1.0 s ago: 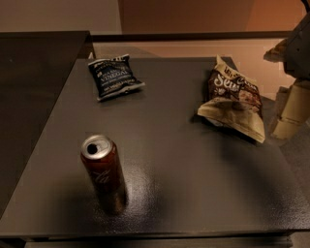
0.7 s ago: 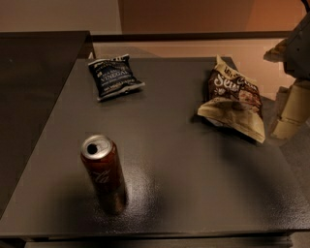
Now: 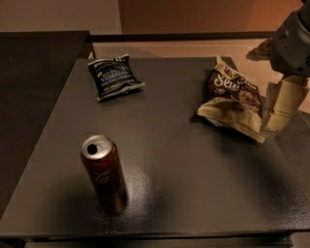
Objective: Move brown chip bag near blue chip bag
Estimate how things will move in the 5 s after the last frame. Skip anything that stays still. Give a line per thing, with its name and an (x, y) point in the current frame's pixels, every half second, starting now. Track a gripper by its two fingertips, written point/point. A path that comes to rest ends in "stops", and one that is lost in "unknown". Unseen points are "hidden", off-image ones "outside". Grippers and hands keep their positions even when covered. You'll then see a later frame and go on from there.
brown chip bag: (234, 100) (234, 100) (234, 100) (234, 100) (234, 100) (234, 101) (233, 99) (230, 94) (221, 86) (208, 74) (193, 67)
robot gripper: (247, 57)/(263, 135) (233, 58)/(260, 130) (221, 63)/(258, 128) (218, 74)/(258, 133) (216, 82)/(257, 135) (218, 93)/(247, 131) (223, 98)/(241, 122) (224, 98)/(234, 112) (218, 92)/(223, 100) (207, 80)/(211, 88) (193, 73)/(197, 80)

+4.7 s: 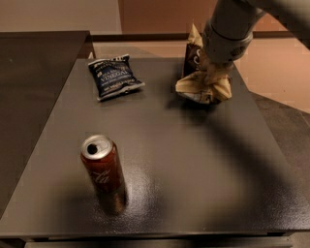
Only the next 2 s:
brown chip bag: (203, 71) (188, 66) (173, 61) (161, 59) (157, 62)
robot gripper: (203, 77)/(207, 84) (188, 71)/(192, 78) (173, 65)/(176, 73) (162, 62)/(165, 69) (157, 63)/(160, 71)

